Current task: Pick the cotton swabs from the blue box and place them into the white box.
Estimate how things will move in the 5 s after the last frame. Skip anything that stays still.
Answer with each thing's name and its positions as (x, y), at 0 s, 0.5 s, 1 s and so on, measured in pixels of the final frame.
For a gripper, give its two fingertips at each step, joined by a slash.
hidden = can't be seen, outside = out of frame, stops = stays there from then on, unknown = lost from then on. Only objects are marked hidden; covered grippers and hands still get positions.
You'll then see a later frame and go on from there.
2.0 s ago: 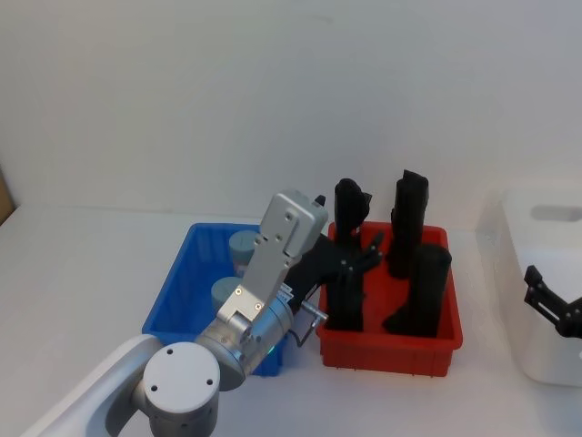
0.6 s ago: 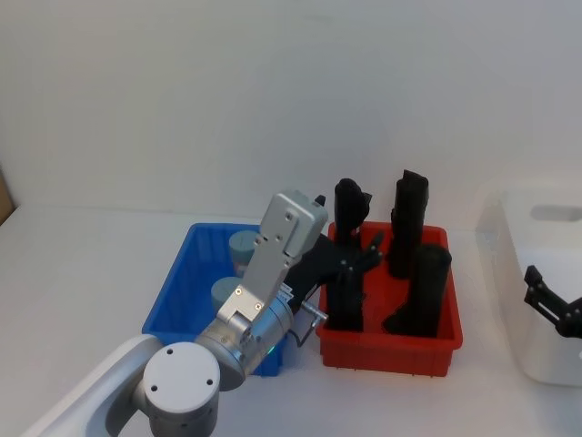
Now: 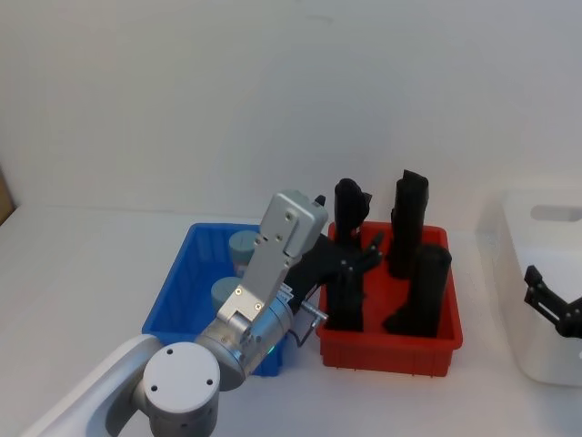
robot's right gripper: (529, 272)/outside (529, 272)/outside (529, 272)/outside (529, 272)/outside (518, 273)/(580, 256) (488, 288)/(544, 265) (467, 284)/(520, 260) (447, 286)/(499, 262) (423, 287)/(474, 266) (411, 283)/(462, 264) (398, 280)/(450, 261)

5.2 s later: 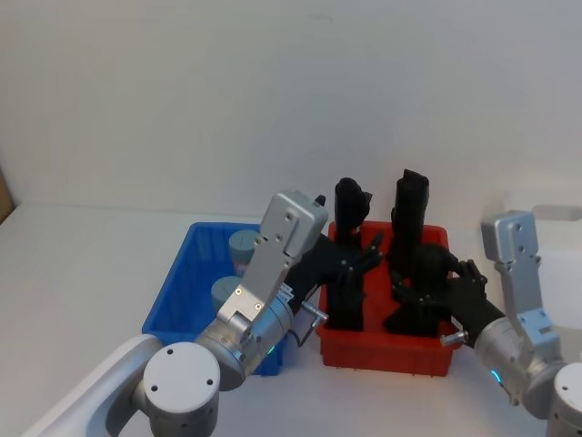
black roll of bags: (425, 291) (425, 291) (435, 251) (444, 211) (486, 156) (544, 143) (573, 195) (577, 260) (578, 299) stops
robot's left gripper: (321, 205)/(376, 239) (321, 205)/(376, 239) (321, 205)/(376, 239) (321, 205)/(376, 239) (321, 205)/(376, 239) (321, 205)/(376, 239) (321, 205)/(376, 239) (321, 205)/(376, 239) (321, 205)/(376, 239) (297, 204)/(353, 236) (245, 204)/(305, 227)
robot's right gripper: (395, 277)/(447, 260) (401, 270)/(432, 260) (406, 262)/(428, 255) (421, 195)/(442, 191) (479, 107)/(502, 104) (545, 103)/(568, 101) outside outside outside stops

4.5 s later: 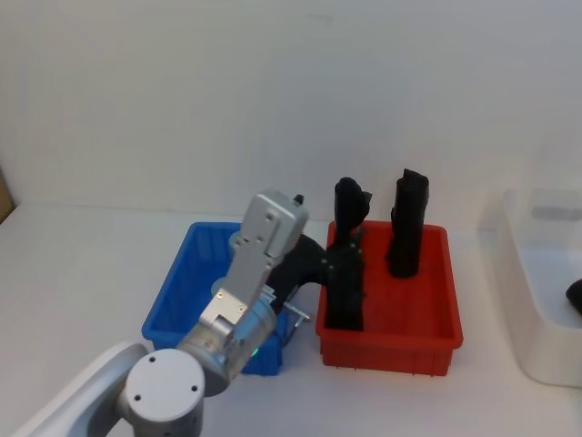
robot's left gripper: (297, 204)/(353, 236) (245, 204)/(305, 227) (214, 226)/(273, 242) (204, 249)/(259, 263) (207, 261)/(259, 276) (207, 272)/(258, 287) (207, 279)/(257, 294) (212, 281)/(261, 296) (221, 283)/(255, 293) (222, 283)/(255, 293) (220, 278)/(254, 288)

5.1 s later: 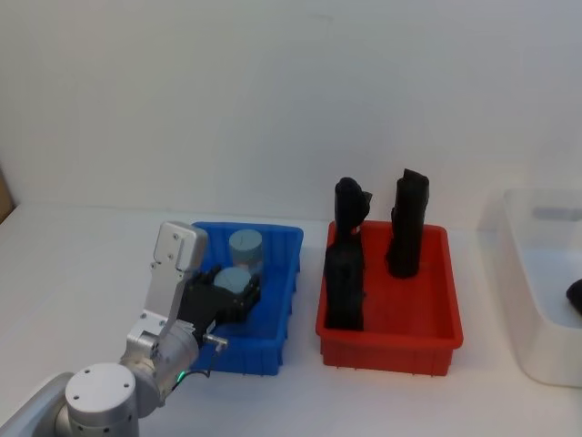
cotton swab jar with light blue lid: (234, 296) (242, 238) (267, 198) (317, 184) (368, 170) (389, 166) (391, 167) (393, 169) (394, 179) (400, 182) (409, 187)
robot's left gripper: (218, 273)/(252, 283) (214, 219)/(251, 233) (253, 147)/(292, 165) (328, 124)/(364, 147) (375, 131)/(410, 155) (373, 130)/(407, 154) (365, 121)/(400, 144) (382, 134)/(418, 156) (384, 149)/(419, 171) (391, 149)/(426, 172) (402, 155)/(436, 178)
robot's right gripper: outside outside (578, 142)/outside (531, 140)/outside (479, 164)/(536, 129) (438, 218)/(481, 169) (426, 263)/(459, 208) (412, 260)/(448, 208) (415, 244)/(456, 196) (414, 242)/(455, 196) (408, 229)/(450, 185)

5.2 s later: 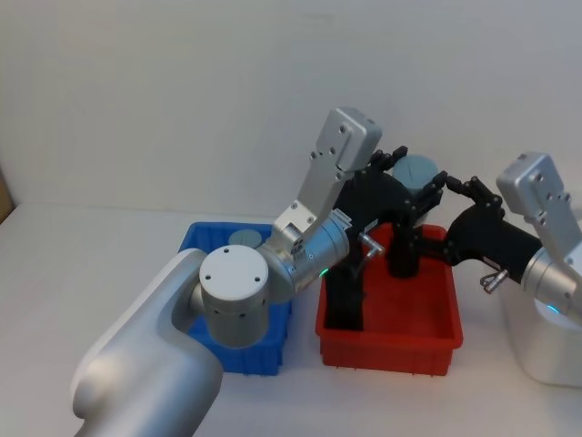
cotton swab jar with light blue lid: (412, 189) (415, 188) (416, 186) (414, 186) (413, 186) (419, 184) (467, 171) (550, 163) hidden (580, 166) (580, 187)
robot's left gripper: (404, 157)/(439, 180) (407, 155)/(441, 178) (407, 152)/(442, 175) (406, 151)/(441, 174) (404, 150)/(444, 175) (397, 146)/(449, 180) stops
robot's right gripper: (406, 227)/(448, 184) (395, 232)/(436, 189) (388, 229)/(428, 191) (393, 222)/(419, 197) (392, 222)/(418, 197) (397, 220)/(423, 195) (446, 206)/(475, 184) (524, 197)/(557, 179) (580, 194)/outside (574, 191)/outside (562, 195)/outside

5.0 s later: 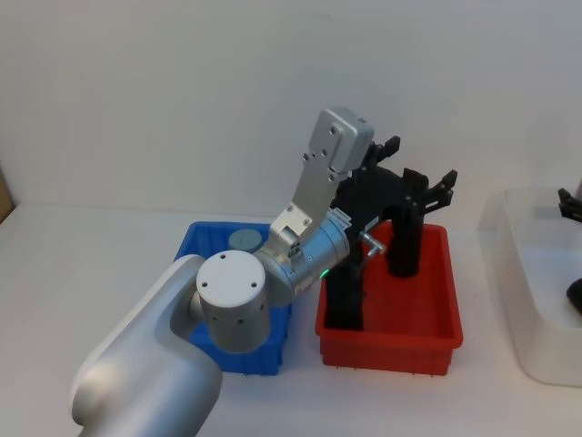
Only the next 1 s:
cotton swab jar with light blue lid: (580, 187) (559, 280) (554, 298)

